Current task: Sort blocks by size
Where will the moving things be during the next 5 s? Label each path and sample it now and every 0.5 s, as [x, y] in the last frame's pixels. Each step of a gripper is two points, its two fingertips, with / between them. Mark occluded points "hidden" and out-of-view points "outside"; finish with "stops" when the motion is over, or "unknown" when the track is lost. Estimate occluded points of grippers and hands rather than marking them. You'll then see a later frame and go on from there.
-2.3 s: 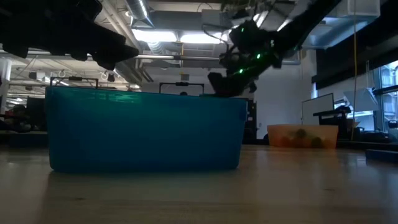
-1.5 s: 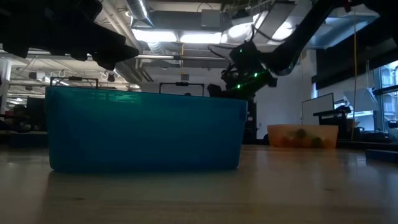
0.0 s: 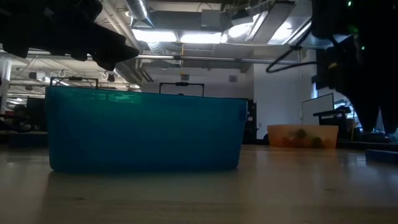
blue rectangular block: [384, 156] [384, 155] [373, 153] [343, 139] [275, 88] [207, 76] [188, 132] [183, 144] [178, 155] [175, 162] [175, 162]
robot's right gripper: [369, 131]/[392, 132] [372, 153]/[396, 152] [371, 157]/[388, 156] [371, 155]/[375, 155] [268, 90]/[270, 94] [204, 59]/[205, 65] [199, 90]/[199, 94] [218, 77]/[218, 91] [314, 102]/[311, 106] outside outside

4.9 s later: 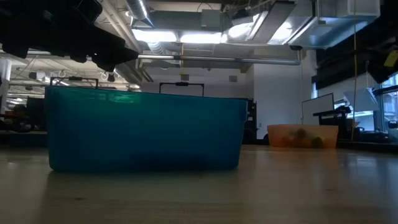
robot's right gripper: outside outside [379, 145]/[380, 145] [348, 123]/[348, 123] [333, 115]/[332, 115] [397, 129]/[371, 127] outside/[381, 147] outside/[375, 155] [384, 141]/[378, 135] outside outside

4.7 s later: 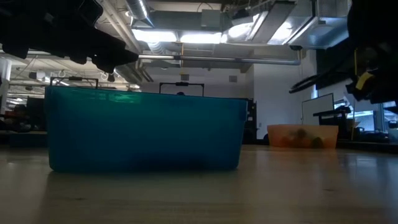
blue rectangular block: hidden [360, 129] [289, 77] [223, 56] [171, 76] hidden hidden hidden hidden hidden hidden
blue rectangular block: [30, 141] [30, 141] [30, 141] [30, 141] [30, 141] [30, 141] [30, 141] [34, 137] [58, 116] [81, 96] hidden
robot's left gripper: [136, 57]/[125, 48] [137, 56]/[125, 47] [136, 55]/[124, 46] [136, 55]/[124, 47] [138, 56]/[127, 48] [127, 69]/[116, 62] [56, 111]/[55, 110] [43, 135]/[42, 139] [36, 148]/[35, 150] [88, 101]/[87, 99] [133, 68]/[131, 63]
robot's right gripper: outside outside [309, 101]/[310, 104] [216, 55]/[216, 59] [169, 92]/[170, 95] [181, 96]/[181, 103] [260, 60]/[253, 69] [303, 92]/[302, 103] [298, 117]/[299, 124] [295, 114]/[297, 120] [286, 113]/[291, 121]

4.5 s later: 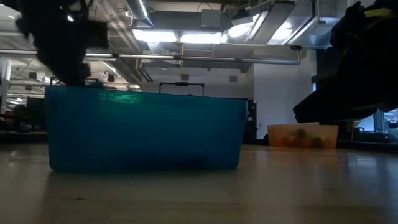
teal plastic bin: [146, 130] [146, 130] [146, 130] [138, 130] [131, 130] stops
blue rectangular block: [175, 162] [175, 162] [175, 162] [170, 162] [164, 162] stops
robot's left gripper: [88, 101]/[87, 99] [133, 68]/[131, 63] [143, 113]/[141, 111] [132, 141]/[129, 141] [136, 132]/[124, 132] [94, 66]/[70, 53] outside outside outside outside outside
robot's right gripper: [295, 114]/[297, 120] [286, 113]/[291, 121] [285, 115]/[290, 123] [285, 116]/[291, 123] [285, 116]/[291, 123] [286, 116]/[291, 124] [285, 116]/[290, 123] [282, 114]/[288, 124] [280, 111]/[287, 122] stops

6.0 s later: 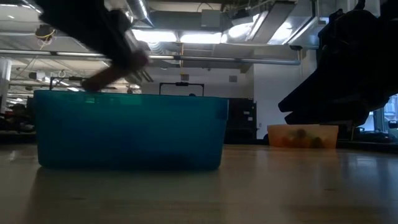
blue rectangular block: hidden hidden hidden hidden hidden hidden hidden hidden hidden [32, 30] [75, 53]
robot's left gripper: [136, 67]/[130, 64] [134, 101]/[126, 102] [84, 66]/[55, 59] outside outside outside outside outside outside outside [122, 35]/[112, 25]

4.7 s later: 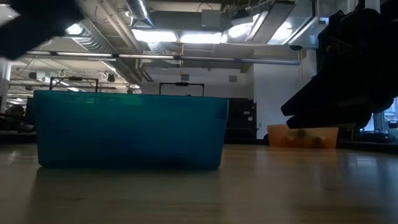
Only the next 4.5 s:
blue rectangular block: [32, 30] [104, 68] [96, 150] [92, 154] stops
robot's left gripper: [63, 33]/[47, 20] [134, 63]/[125, 58] [142, 97]/[130, 94] outside outside outside outside outside outside outside

